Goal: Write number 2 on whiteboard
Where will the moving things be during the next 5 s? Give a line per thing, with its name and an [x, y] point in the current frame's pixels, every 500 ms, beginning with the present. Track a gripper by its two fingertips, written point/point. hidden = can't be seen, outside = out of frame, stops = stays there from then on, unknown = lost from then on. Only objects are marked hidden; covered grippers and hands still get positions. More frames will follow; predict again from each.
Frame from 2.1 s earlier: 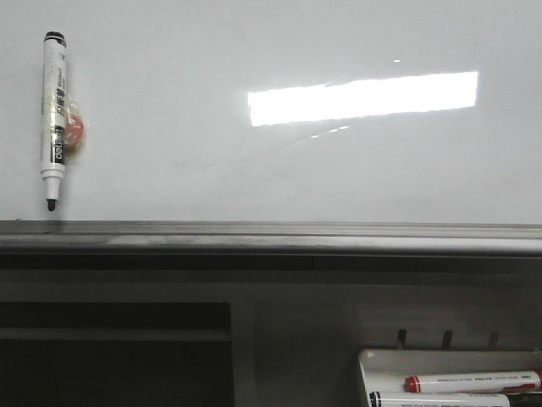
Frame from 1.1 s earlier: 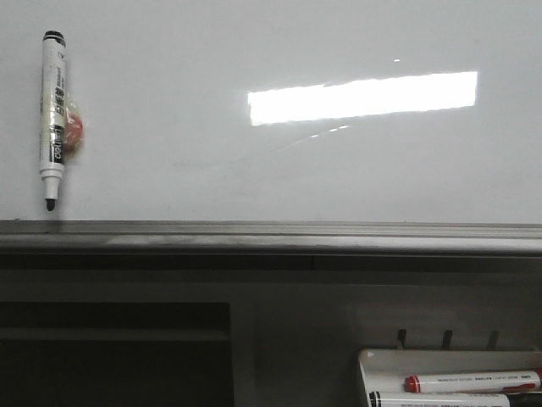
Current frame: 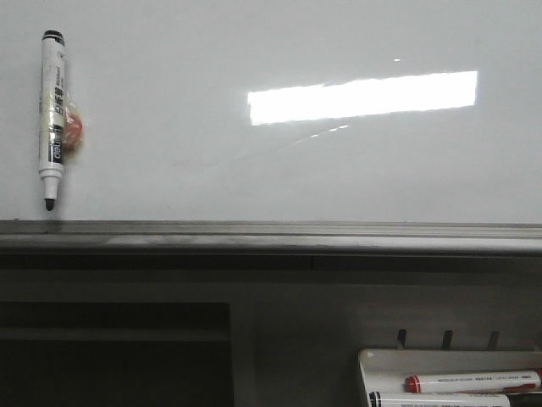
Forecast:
black whiteboard marker with taped red magnet: [53, 121] [53, 121] [53, 121] [53, 121] [53, 121] [53, 121] [56, 119] [65, 115] [88, 104] [152, 97] [172, 113]
left gripper: outside outside outside outside outside [44, 134]/[4, 136] [79, 147]/[47, 137] [103, 157]/[78, 138] [97, 159]/[76, 142] [128, 176]/[108, 140] [139, 190]/[121, 148]
right gripper: outside outside outside outside outside outside outside outside outside [491, 100]/[495, 59] [272, 91]/[266, 65]

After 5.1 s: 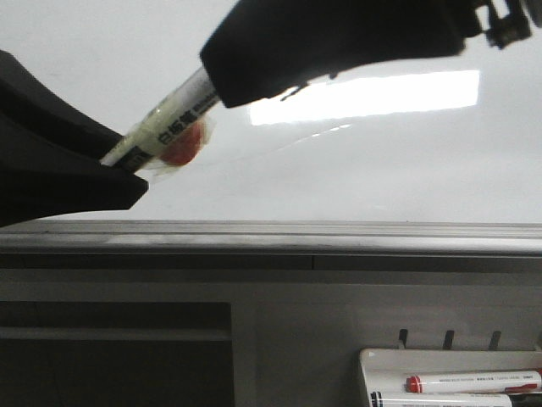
black whiteboard marker with taped red magnet: [174, 118] [169, 127] [161, 107] [196, 73] [240, 35] [224, 14] [257, 31] [293, 36] [259, 140] [316, 130] [267, 90]
left gripper: [141, 193]/[123, 150] [138, 202]/[120, 157] [124, 173]/[113, 129] outside outside outside outside outside outside outside outside
right gripper: [217, 88]/[208, 66] [173, 95]/[164, 73] [160, 76]/[152, 54] [206, 43]/[199, 27] [256, 8]/[250, 0] [249, 0]/[240, 0] [272, 7]/[265, 0] [314, 11]/[307, 9] [273, 115]/[268, 98] [336, 100]/[330, 82] [285, 54]/[276, 33]

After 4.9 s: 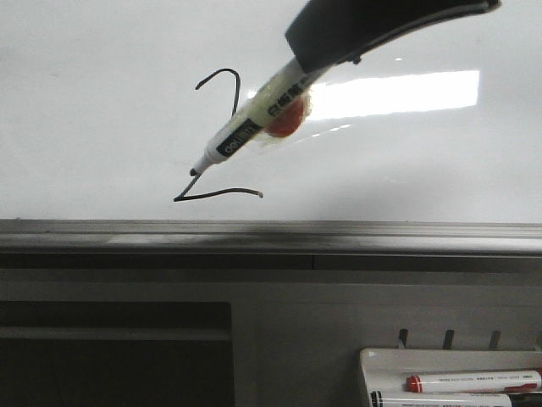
black whiteboard marker with taped red magnet: [281, 96] [208, 67] [165, 64] [130, 67] [94, 71] [83, 80] [78, 90] [75, 97] stops
left gripper: outside [162, 139]/[134, 89] [147, 134]/[121, 80] [129, 128]/[105, 69] [111, 122]/[90, 58] [111, 126]/[86, 62] [115, 133]/[86, 70] [98, 105]/[54, 81] outside outside outside
right gripper: [300, 59]/[291, 39] [224, 31]/[212, 11] outside outside outside outside outside outside outside outside outside

